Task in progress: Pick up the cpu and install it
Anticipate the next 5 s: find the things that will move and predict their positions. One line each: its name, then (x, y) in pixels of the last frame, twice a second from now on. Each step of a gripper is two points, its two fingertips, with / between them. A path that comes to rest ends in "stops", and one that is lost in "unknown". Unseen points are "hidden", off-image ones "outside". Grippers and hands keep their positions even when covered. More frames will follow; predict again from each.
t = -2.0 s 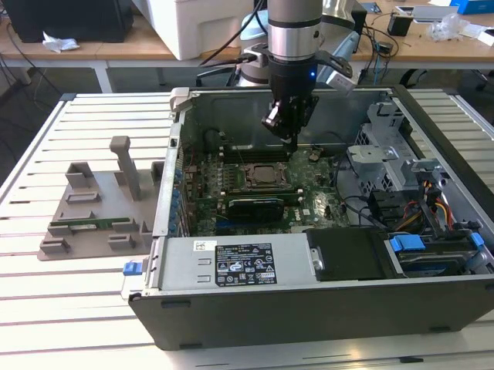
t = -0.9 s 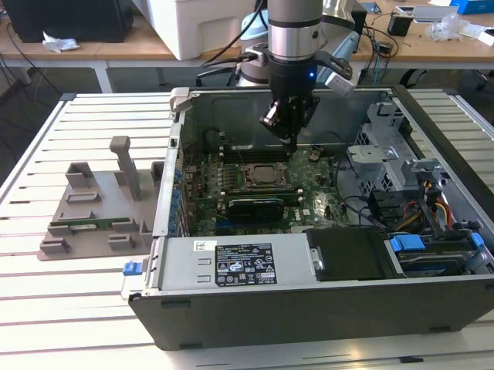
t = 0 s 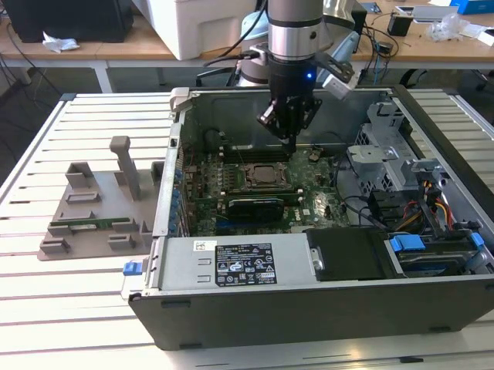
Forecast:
gripper: (288, 153)/(288, 153) (287, 152)/(287, 152) (286, 148)/(286, 148) (286, 148)/(286, 149) (286, 149)/(285, 149) (285, 149)/(285, 149) (285, 149)/(285, 149) (285, 150)/(285, 150) (285, 149)/(284, 149) (281, 148)/(280, 148) (277, 148)/(277, 148)

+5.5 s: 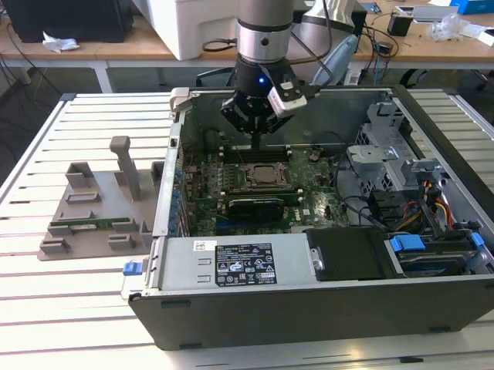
thin metal CPU socket lever: (239, 151) (239, 151) (239, 151) (240, 151) (242, 150) (247, 152) (251, 153) (256, 155) (260, 156) stops
gripper: (255, 148)/(255, 148) (240, 149)/(240, 149) (226, 146)/(226, 146) (227, 142)/(227, 142) (237, 142)/(237, 142) (248, 142)/(247, 142) (249, 142)/(248, 142) (249, 143)/(248, 143) (249, 143)/(248, 143) (249, 142)/(248, 142) (248, 148)/(248, 148)

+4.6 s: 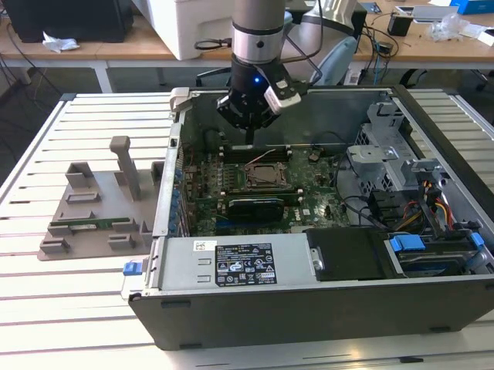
gripper: (249, 143)/(248, 143) (248, 148)/(248, 148) (251, 151)/(251, 151) (254, 152)/(254, 152) (259, 154)/(259, 154) (262, 156)/(262, 156) (263, 158)/(262, 158) (264, 160)/(263, 160) (265, 160)/(265, 160) stops

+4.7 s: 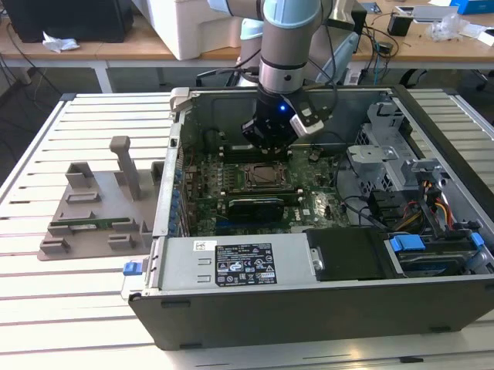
gripper: (268, 161)/(268, 161) (269, 162)/(268, 162) (269, 163)/(268, 163) (269, 162)/(269, 162) (270, 159)/(270, 159) (271, 166)/(271, 166) (272, 172)/(272, 172) (273, 171)/(272, 171) (273, 166)/(273, 166) (275, 157)/(274, 157) (275, 152)/(275, 152)

